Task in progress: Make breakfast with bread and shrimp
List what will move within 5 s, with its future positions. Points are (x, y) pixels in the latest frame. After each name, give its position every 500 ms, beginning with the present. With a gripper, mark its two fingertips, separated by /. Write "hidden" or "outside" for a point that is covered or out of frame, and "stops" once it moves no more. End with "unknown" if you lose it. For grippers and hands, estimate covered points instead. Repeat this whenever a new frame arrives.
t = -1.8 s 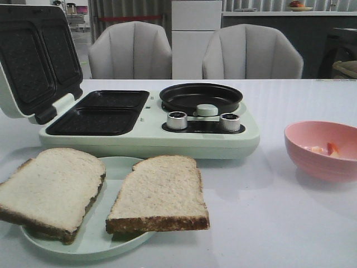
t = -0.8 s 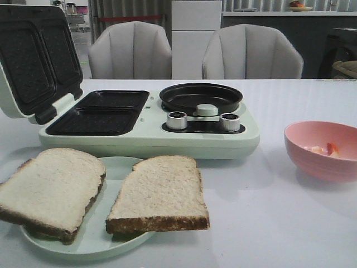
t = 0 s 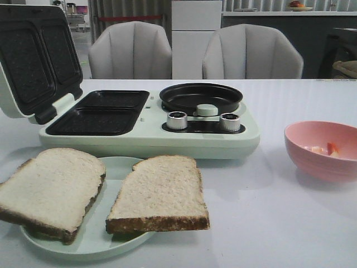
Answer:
pale bread slice: (49, 194) (49, 194) (49, 194) (49, 194) (49, 194) (49, 194) (49, 194) (49, 193) (47, 185) (49, 130) (58, 46)
robot's left gripper: outside outside outside outside outside outside (24, 173)/(0, 231) (23, 191)/(10, 220) (15, 189)/(9, 203) outside outside

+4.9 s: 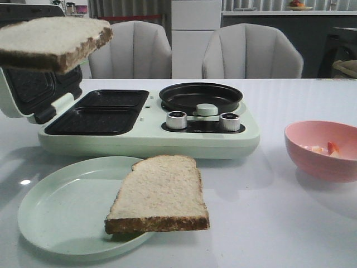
pale bread slice: (51, 44) (82, 57) (113, 70) (123, 79) (119, 86) (118, 90) (116, 92) stops
robot's left gripper: outside (34, 11)/(37, 25) (89, 60)/(90, 70) (105, 74)/(106, 82) (108, 84)/(108, 91) (99, 75)/(100, 97) (107, 49)/(110, 75) outside outside outside outside
robot's right gripper: outside outside outside outside outside outside outside outside outside outside (256, 177)/(302, 202)

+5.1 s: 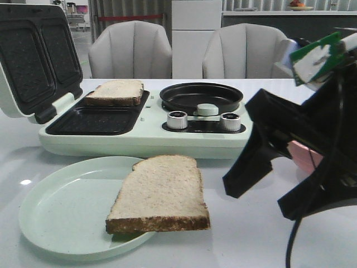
wheat bread slice: (159, 194) (159, 194) (158, 194) (153, 141) (147, 89) (118, 99) (96, 108) (99, 117) stops
robot's right gripper: (233, 190)/(279, 212) (183, 172)/(220, 195) (162, 172)/(194, 196) (168, 185)/(182, 196) (159, 70)/(172, 83) (99, 72)/(109, 82) (100, 91)/(120, 106) outside outside outside outside

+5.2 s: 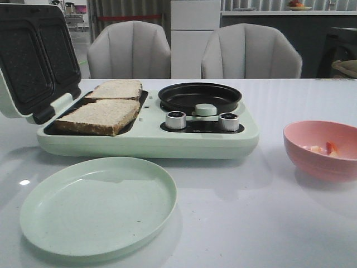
sandwich maker lid: (37, 61) (37, 61) (37, 61) (51, 65) (70, 79) (90, 93) (98, 99) stops
robot's left gripper: outside outside outside (28, 25)/(34, 23) (73, 1)/outside outside (28, 17)/(34, 14) (33, 35)/(38, 34) (51, 69)/(56, 69) outside outside

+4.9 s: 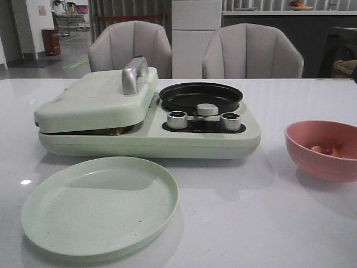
pink bowl: (326, 151) (329, 149) (327, 146) (299, 42) (249, 37) (215, 32) (213, 24) (220, 10) (221, 4) (221, 11) (281, 24)
shrimp: (325, 151) (328, 151) (329, 147) (288, 48) (245, 48) (215, 52) (213, 46) (223, 21) (216, 32) (198, 89) (197, 108)
robot's right gripper: outside outside outside (326, 31)/(337, 29) outside (233, 12)/(239, 3) outside outside outside outside outside

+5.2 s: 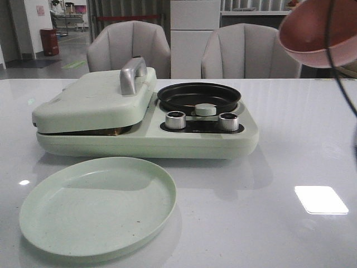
pink bowl: (324, 31) (348, 103) (342, 137) (331, 157) stops

